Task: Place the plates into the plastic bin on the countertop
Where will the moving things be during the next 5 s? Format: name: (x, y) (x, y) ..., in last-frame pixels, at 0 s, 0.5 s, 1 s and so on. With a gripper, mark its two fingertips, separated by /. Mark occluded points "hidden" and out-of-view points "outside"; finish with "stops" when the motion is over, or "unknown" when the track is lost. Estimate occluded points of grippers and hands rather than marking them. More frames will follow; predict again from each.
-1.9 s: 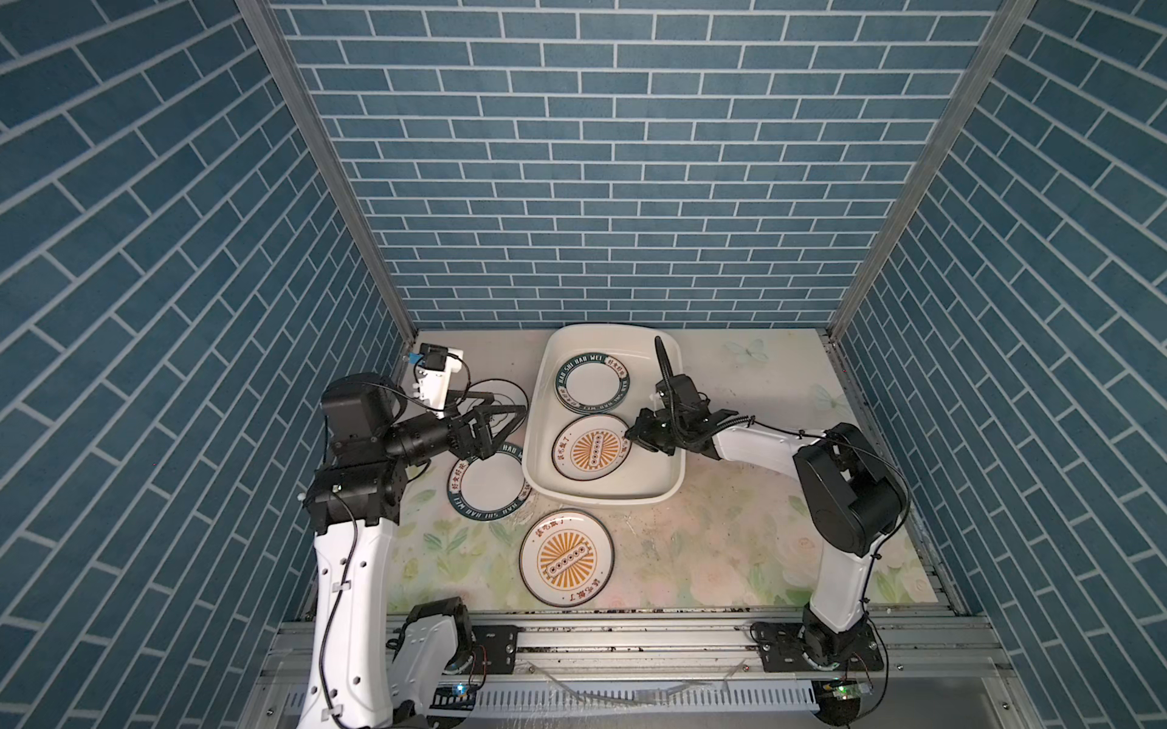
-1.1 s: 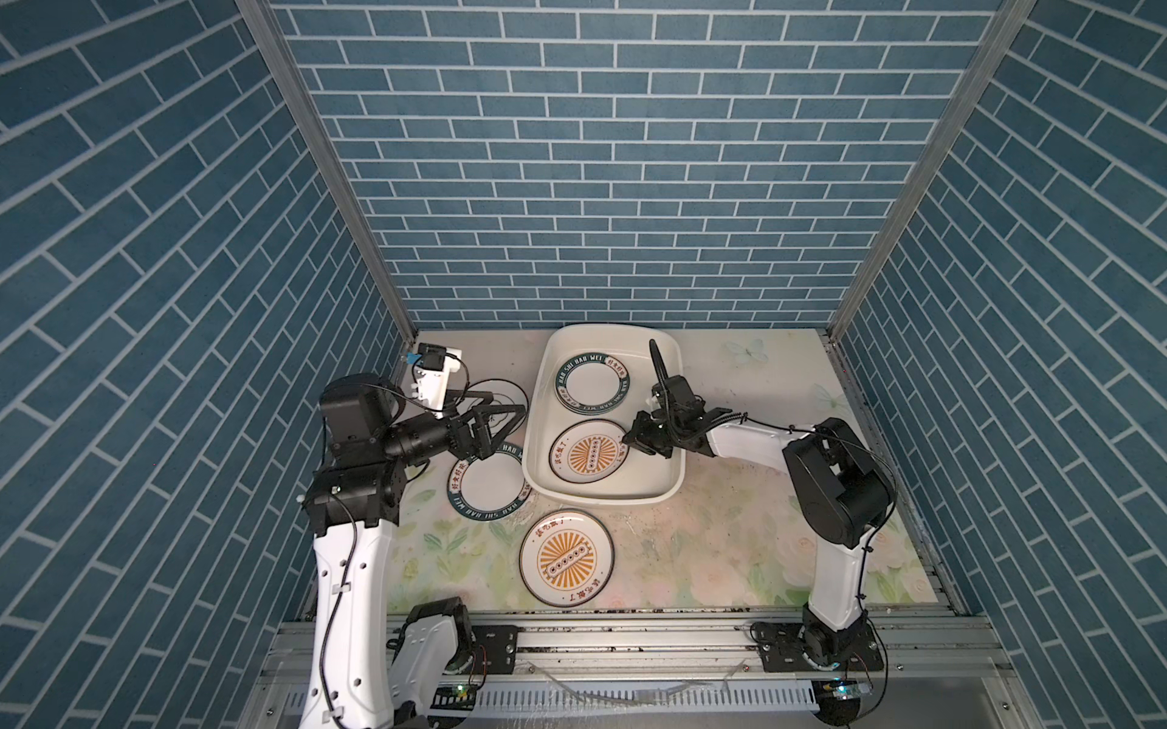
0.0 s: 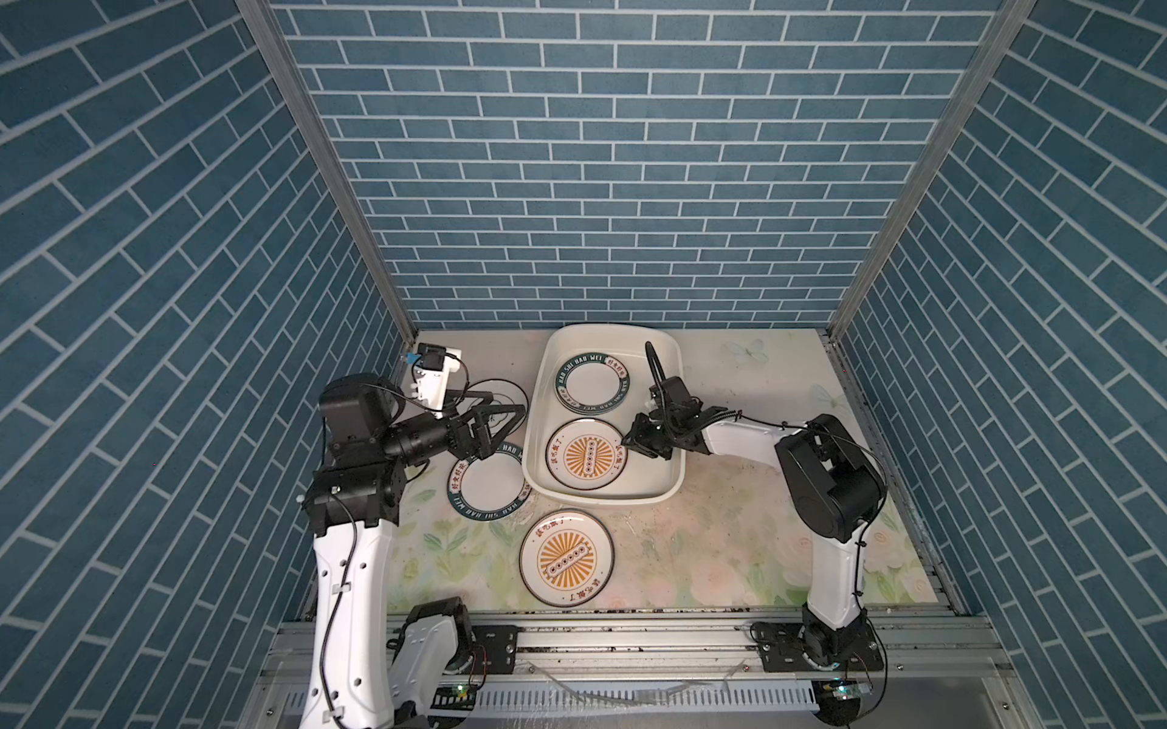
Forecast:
robot's left gripper: (492, 395)/(523, 408) (492, 394)/(522, 408) (488, 395)/(521, 408) (493, 397)/(525, 407) (488, 402)/(524, 414) (494, 407)/(527, 420) (493, 426)/(526, 446) (501, 421)/(534, 441) (509, 418)/(541, 439) stops
robot's right gripper: (622, 442)/(627, 445) (626, 440)/(632, 443) (647, 401)/(655, 404) (699, 463)/(711, 465) (687, 498)/(696, 499) (679, 540)/(688, 541) (664, 558)/(677, 558) (626, 563)/(640, 561) (614, 567)/(627, 566) (600, 565)/(610, 565) (603, 561)/(609, 562)

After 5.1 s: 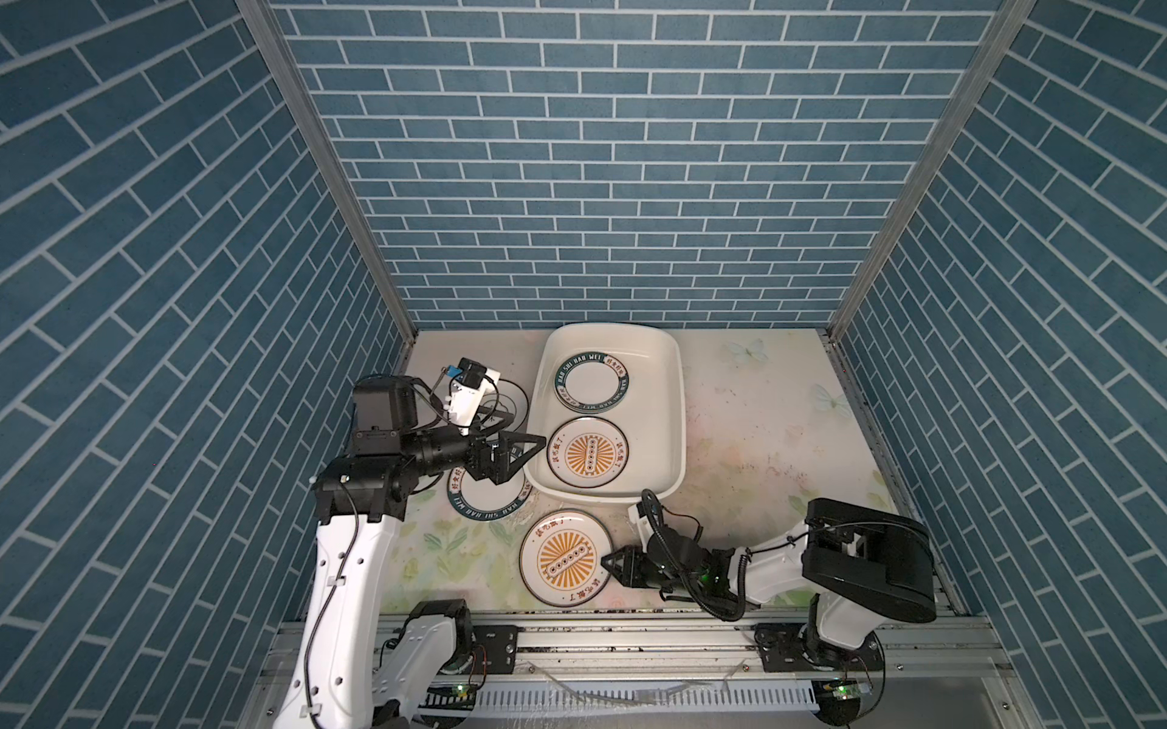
orange sunburst plate: (567, 558) (567, 560) (567, 562) (569, 565) (569, 569) (567, 567) (569, 568) (573, 539) (591, 474) (603, 439) (609, 423)
robot's left gripper: (514, 418)/(544, 441) (514, 418)/(544, 442) (514, 418)/(545, 442) (514, 418)/(544, 443) (514, 418)/(544, 444) (515, 417)/(545, 443) (513, 415)/(543, 441) (503, 408)/(533, 430) (480, 389)/(517, 412) (479, 400)/(515, 411) (476, 395)/(512, 401)
robot's right gripper: (603, 561)/(609, 562) (606, 561)/(608, 561) (609, 561)/(610, 561) (610, 562)/(611, 562) (609, 566)/(611, 566) (611, 563)/(612, 563) (610, 563)/(611, 563) (619, 518)/(620, 518) (638, 464)/(639, 464) (651, 420)/(652, 421) (646, 414)/(647, 414)

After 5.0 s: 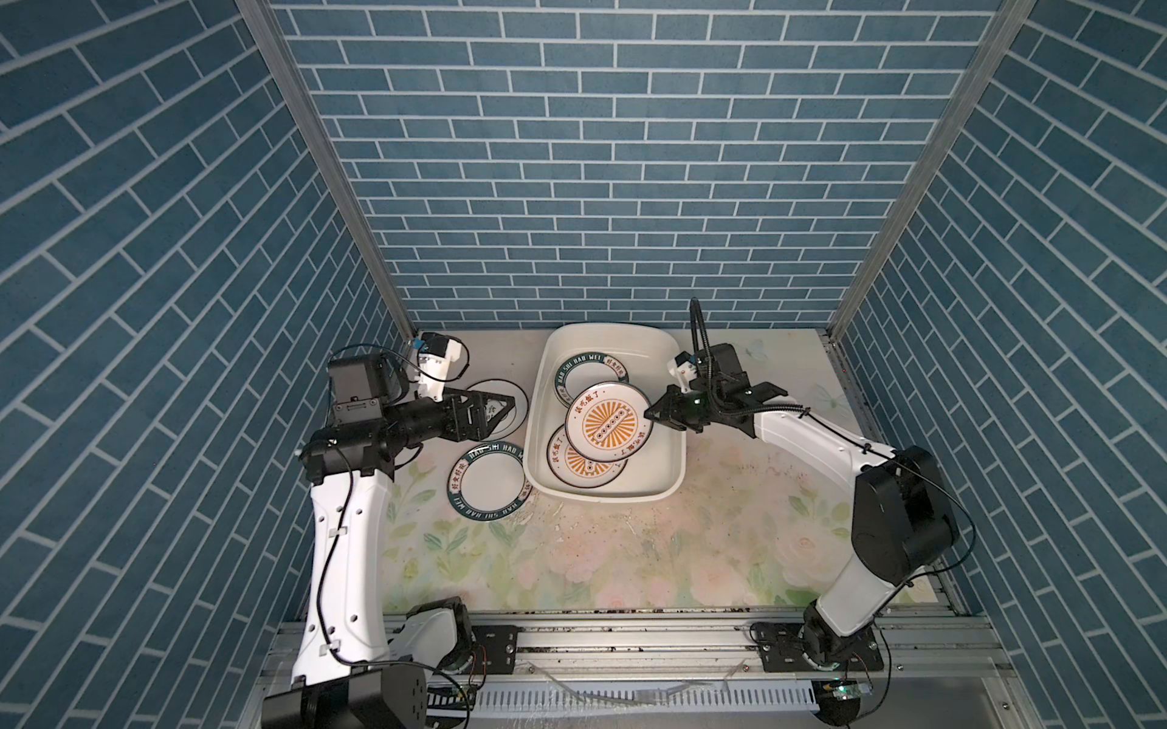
orange sunburst plate: (609, 423) (602, 431) (594, 438) (591, 445) stops
robot's left gripper: (476, 395)/(512, 401) (476, 393)/(510, 397) (478, 395)/(510, 398) (478, 395)/(510, 397) (478, 394)/(510, 397) (478, 393)/(511, 396) (479, 393)/(511, 396) (479, 393)/(511, 396) (479, 393)/(511, 396) (455, 398)/(496, 396) (436, 418)/(469, 398)
robot's right gripper: (646, 414)/(647, 414) (640, 423)/(641, 423) (625, 427)/(627, 427) (623, 432)/(624, 432) (623, 433)/(623, 433) (622, 437)/(623, 437) (619, 439)/(623, 441) (619, 441)/(626, 443) (620, 443)/(627, 445) (630, 422)/(638, 424) (648, 404)/(657, 406)

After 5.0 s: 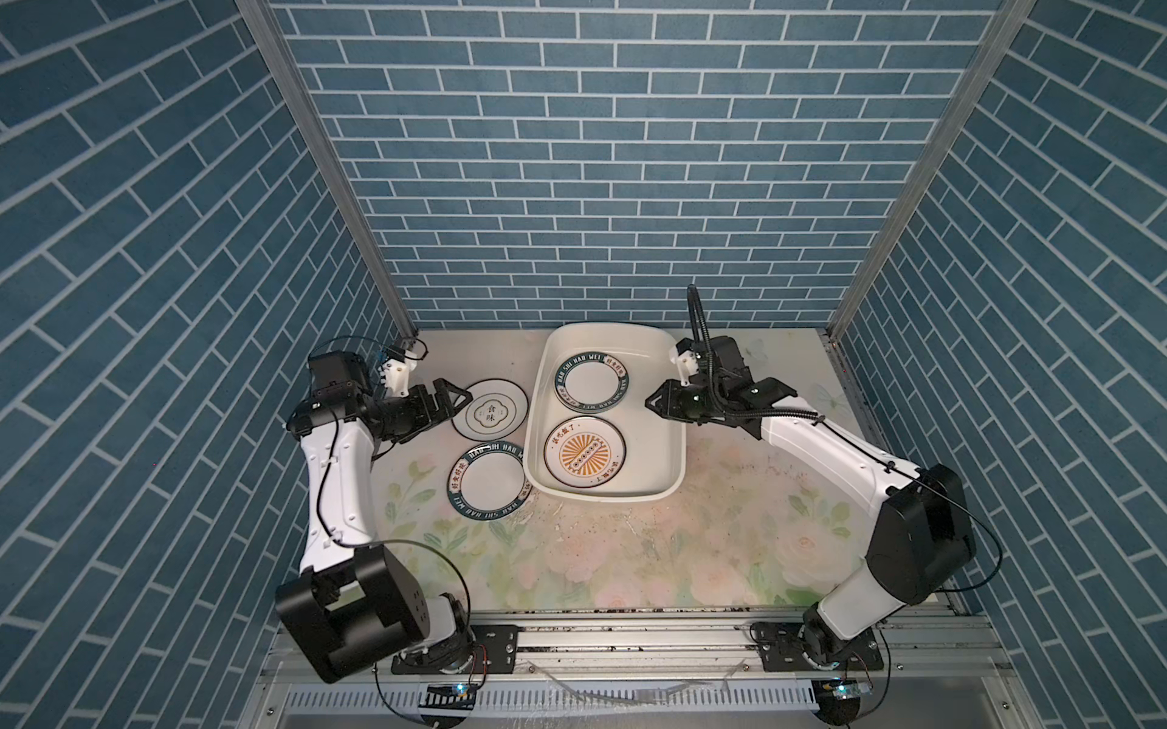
robot's left gripper: (437, 416)/(471, 398) (439, 430)/(468, 408) (444, 438)/(467, 419) (449, 435)/(465, 420) (452, 429)/(466, 416) (453, 423)/(465, 410) (456, 421)/(466, 410) (459, 421)/(467, 411) (462, 421)/(466, 416) (462, 418)/(463, 416) (451, 413)/(452, 411)

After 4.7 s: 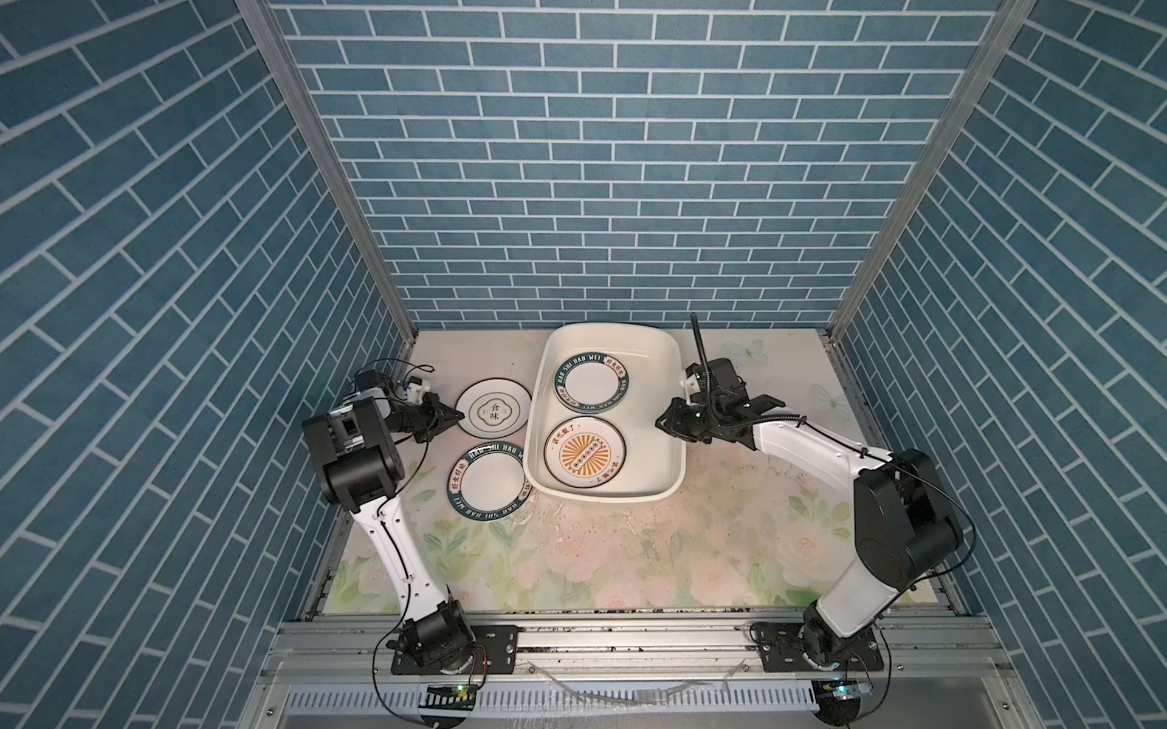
white plate with thin dark rim: (494, 408) (482, 385) (470, 361) (492, 345) (548, 363) (577, 381) (589, 389) (597, 392) (601, 393) (602, 397) (604, 403)
robot's left gripper: (460, 418)/(462, 416) (444, 402)/(445, 400) (431, 371)/(432, 369) (448, 349)/(449, 347) (514, 358)/(516, 357) (540, 376)/(542, 376) (555, 384)/(557, 383) (558, 382)/(560, 382) (560, 383)/(562, 382) (560, 383)/(567, 381) (532, 380)/(562, 380)
robot's right gripper: (657, 422)/(663, 425) (656, 422)/(662, 424) (653, 418)/(660, 421) (636, 385)/(644, 390) (634, 380)/(642, 385) (640, 384)/(647, 387) (641, 390)/(648, 393) stops

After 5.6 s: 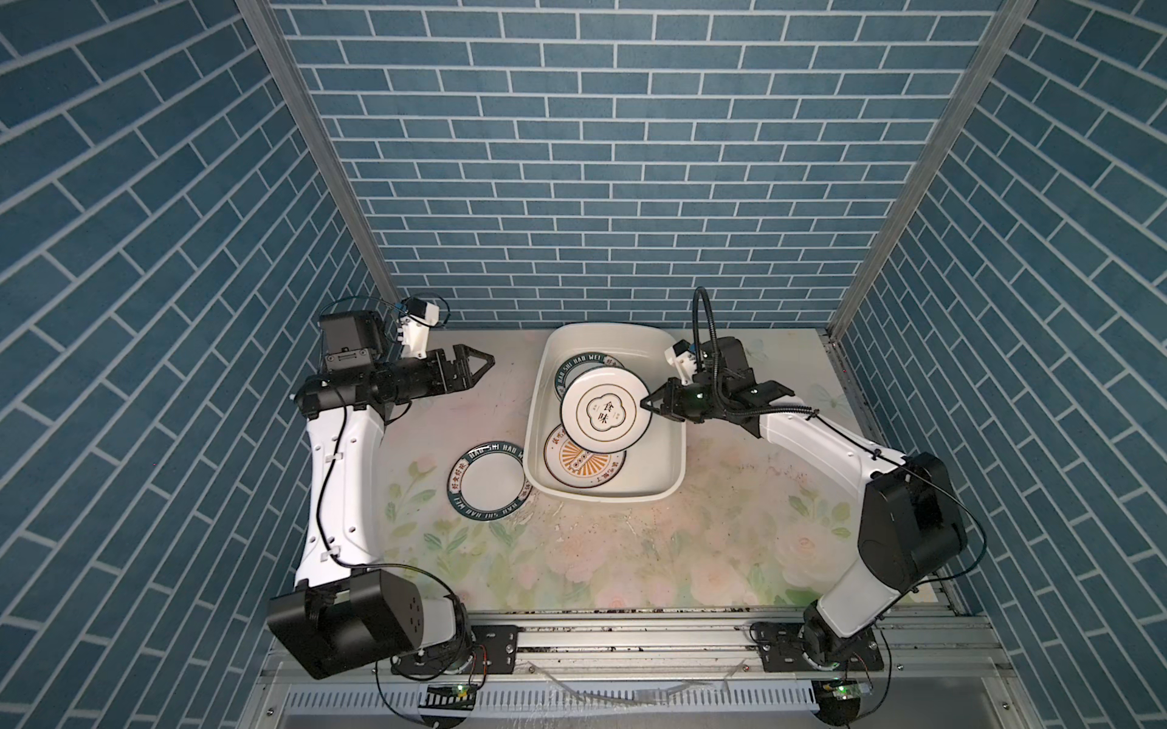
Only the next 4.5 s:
white plate with thin dark rim: (605, 410) (600, 425) (596, 439) (594, 444) (592, 443) (590, 443) stops
robot's right gripper: (643, 403)/(644, 403) (639, 418)/(640, 418) (628, 430)/(629, 430) (625, 437)/(626, 437) stops

